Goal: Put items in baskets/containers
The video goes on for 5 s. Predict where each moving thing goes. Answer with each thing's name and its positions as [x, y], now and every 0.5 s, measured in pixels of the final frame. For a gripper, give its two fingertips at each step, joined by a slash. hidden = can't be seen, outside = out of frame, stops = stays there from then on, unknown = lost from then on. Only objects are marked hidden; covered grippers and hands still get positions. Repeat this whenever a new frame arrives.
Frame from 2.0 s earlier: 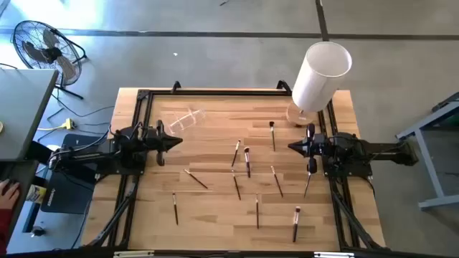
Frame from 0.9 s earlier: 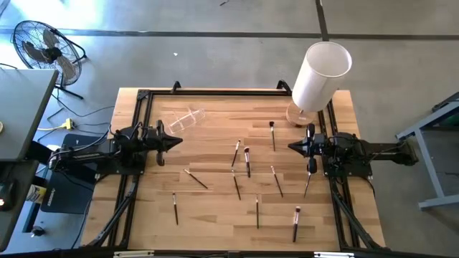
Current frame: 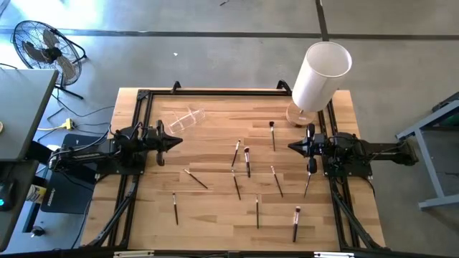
slim black makeup brush: [175, 209] [175, 209] [175, 209] [175, 209] [175, 209] [175, 209] [175, 209] [175, 209] [175, 209] [177, 215] [178, 219]
robot's left gripper: [183, 141]/[183, 141] [183, 141]/[183, 141] [183, 142]/[183, 142] [182, 139]/[182, 139] [195, 137]/[195, 137] [188, 162]/[188, 162] [172, 179]/[172, 179] [171, 185]/[175, 184] [173, 192]/[177, 191] [174, 196]/[178, 195] [176, 198]/[180, 197]

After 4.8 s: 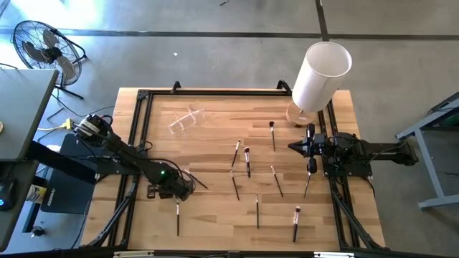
slim black makeup brush: [178, 219] [178, 219] [178, 219] [178, 219] [184, 212] [207, 176] hidden hidden hidden [171, 116] [171, 117]
robot's left gripper: [173, 198]/[177, 197] [177, 197]/[181, 197] [176, 203]/[180, 203] [176, 203]/[180, 203] [182, 198]/[182, 198] [216, 162]/[216, 162] [240, 122]/[240, 122] [218, 101]/[218, 101] [184, 96]/[184, 96] [171, 106]/[171, 106] [169, 108]/[170, 109]

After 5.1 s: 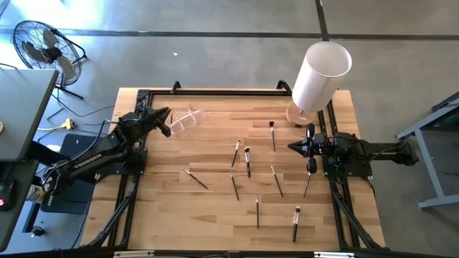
dark-bristled makeup brush: [273, 136] [273, 136] [273, 136] [273, 136] [273, 136] [273, 136] [273, 136] [273, 136] [273, 136] [273, 136] [263, 143]
robot's left gripper: [168, 108]/[170, 110] [166, 100]/[170, 105] [194, 114]/[196, 117] [229, 143]/[229, 143] [220, 178]/[220, 178] [198, 175]/[198, 175] [183, 165]/[183, 165] [177, 161]/[177, 161] stops
robot's right gripper: [288, 146]/[288, 146] [288, 146]/[288, 146] [288, 146]/[288, 146] [288, 146]/[288, 146] [288, 149]/[288, 149] [277, 144]/[277, 144] [265, 145]/[265, 144] [267, 131]/[273, 130] [268, 124]/[274, 123] [269, 123]/[274, 122] [263, 133]/[264, 133]

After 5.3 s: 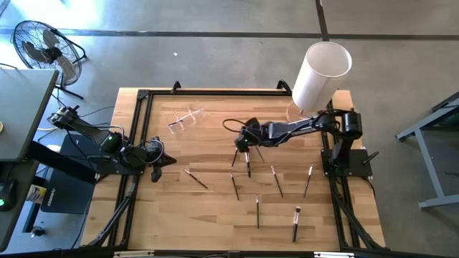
dark-bristled makeup brush: [257, 148] [227, 127] [198, 107] [193, 103] [193, 105] [190, 108] stops
thick black makeup brush: [247, 162] [247, 162] [247, 162] [247, 162] [247, 162] [247, 162] [247, 162] [247, 162] [247, 162] [247, 162] [230, 144]
robot's right gripper: [248, 136]/[248, 136] [215, 114]/[215, 114] [194, 92]/[194, 92] [187, 88]/[187, 88] [188, 97]/[189, 95] [199, 93]/[201, 89] [233, 116]/[233, 116] [249, 144]/[253, 142] [246, 152]/[253, 149] [247, 150]/[248, 150] [226, 136]/[226, 136]

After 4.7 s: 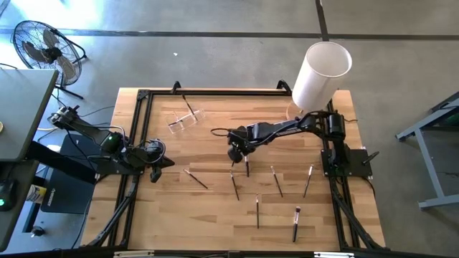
thick black makeup brush: [247, 161] [218, 133] [195, 110] [190, 110] [185, 110] [183, 111] stops
robot's left gripper: [174, 163]/[174, 163] [176, 158]/[176, 158] [177, 155]/[177, 155] [183, 158]/[183, 158] [185, 165]/[185, 165] [184, 170]/[184, 170] [186, 169]/[186, 169] [195, 171]/[195, 171] [191, 176]/[191, 176] [180, 175]/[182, 174] [179, 172]/[186, 168]
robot's right gripper: [243, 151]/[244, 150] [207, 121]/[207, 121] [186, 95]/[186, 95] [174, 97]/[174, 97] [179, 102]/[179, 100] [199, 102]/[200, 98] [234, 140]/[234, 140] [272, 155]/[272, 155] [280, 164]/[280, 164] stops

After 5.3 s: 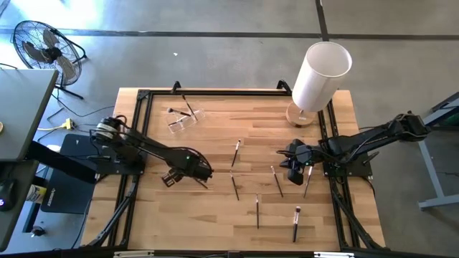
slim black makeup brush: [196, 178] [196, 178] [196, 178] [196, 178] [194, 179] [207, 181] hidden hidden hidden hidden [186, 106]
robot's left gripper: [181, 173]/[188, 168] [181, 171]/[188, 166] [181, 171]/[188, 166] [183, 170]/[186, 168] [188, 167]/[188, 167] [210, 165]/[210, 165] [251, 138]/[251, 138] [259, 115]/[259, 115] [218, 100]/[218, 100] [193, 88]/[193, 88] [187, 94]/[187, 94]
robot's right gripper: [280, 166]/[280, 166] [279, 167]/[279, 167] [280, 167]/[280, 166] [279, 167]/[279, 166] [279, 167]/[279, 166] [279, 166]/[279, 166] [277, 165]/[277, 165] [274, 157]/[274, 157] [272, 146]/[272, 146] [273, 143]/[273, 143] [273, 140]/[273, 140]

